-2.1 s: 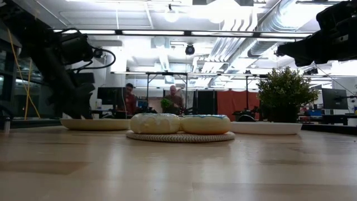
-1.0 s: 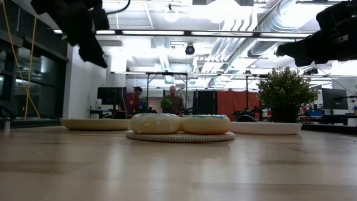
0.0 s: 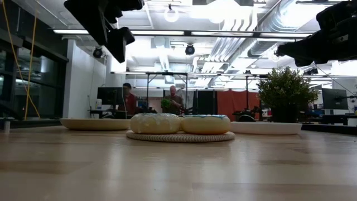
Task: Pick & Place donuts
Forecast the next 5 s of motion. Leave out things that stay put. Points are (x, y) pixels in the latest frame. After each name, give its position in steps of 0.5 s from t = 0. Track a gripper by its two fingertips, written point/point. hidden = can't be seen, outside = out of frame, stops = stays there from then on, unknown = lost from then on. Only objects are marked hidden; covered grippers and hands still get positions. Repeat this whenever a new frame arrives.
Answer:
white-drizzled donut: (156, 123) (156, 123) (156, 123) (156, 123) (156, 123) (155, 123) (155, 123) (156, 116) (159, 100) (173, 79) (203, 67)
robot's left gripper: (122, 63)/(105, 47) (135, 82)/(112, 73) (151, 102)/(132, 98) (154, 108)/(137, 105) (157, 121)/(140, 122) (156, 121)/(141, 124) (156, 123)/(142, 128) (153, 125)/(143, 127) (154, 101)/(146, 100) (169, 76)/(163, 75) (198, 66)/(190, 68)

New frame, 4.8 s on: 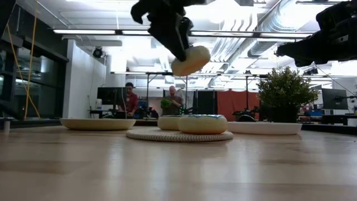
white-drizzled donut: (191, 61) (221, 76) (238, 94) (248, 109) (248, 121) stops
robot's left gripper: (189, 61)/(183, 61) (219, 77)/(211, 81) (241, 95)/(236, 100) (249, 108)/(249, 112) (242, 114)/(245, 118) (235, 110)/(241, 118) (230, 89)/(234, 92) (216, 73)/(219, 69) (200, 61)/(196, 46) (170, 59)/(153, 41) (154, 75)/(118, 71)

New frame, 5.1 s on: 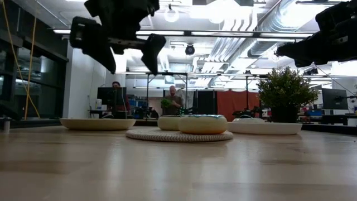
robot's left gripper: (155, 75)/(116, 74) (170, 95)/(136, 100) (180, 105)/(150, 112) (176, 117)/(147, 124) (177, 124)/(149, 131) (175, 125)/(157, 129) (172, 126)/(160, 129) (171, 123)/(160, 125) stops

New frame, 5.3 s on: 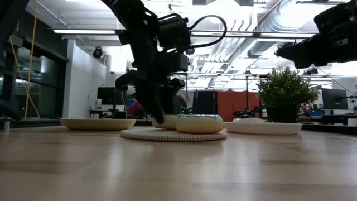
pale iced donut: (171, 122) (171, 122) (171, 122) (172, 119) (174, 111) (183, 97) (209, 88) (229, 92) (241, 98) (251, 104) (259, 110)
robot's left gripper: (172, 121)/(161, 123) (172, 121)/(161, 123) (170, 122)/(163, 123) (170, 122)/(163, 123) (169, 113)/(163, 114) (179, 90)/(173, 91) (209, 88)/(204, 89) (232, 90)/(231, 91) (242, 95)/(243, 96) (251, 101)/(253, 101) (263, 104)/(266, 104)

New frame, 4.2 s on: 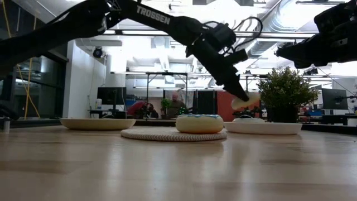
pale iced donut: (246, 100) (254, 106) (263, 112) (269, 117) stops
robot's left gripper: (246, 99)/(247, 100) (256, 101)/(259, 101) (265, 104)/(267, 105) (266, 108)/(270, 109) (260, 110)/(264, 113) (258, 104)/(262, 108) (257, 103)/(260, 106) (244, 77)/(245, 76) (222, 44)/(219, 36) (202, 39)/(190, 33) (206, 79)/(196, 79)

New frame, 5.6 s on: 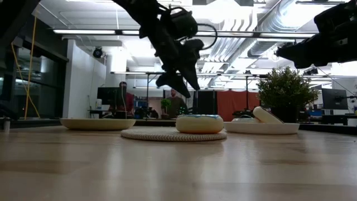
robot's left gripper: (189, 99)/(197, 92) (190, 108)/(204, 103) (186, 114)/(203, 110) (184, 119)/(208, 116) (189, 120)/(212, 118) (184, 125)/(207, 125) (184, 126)/(207, 126) (183, 131)/(207, 132) (186, 132)/(204, 132) stops

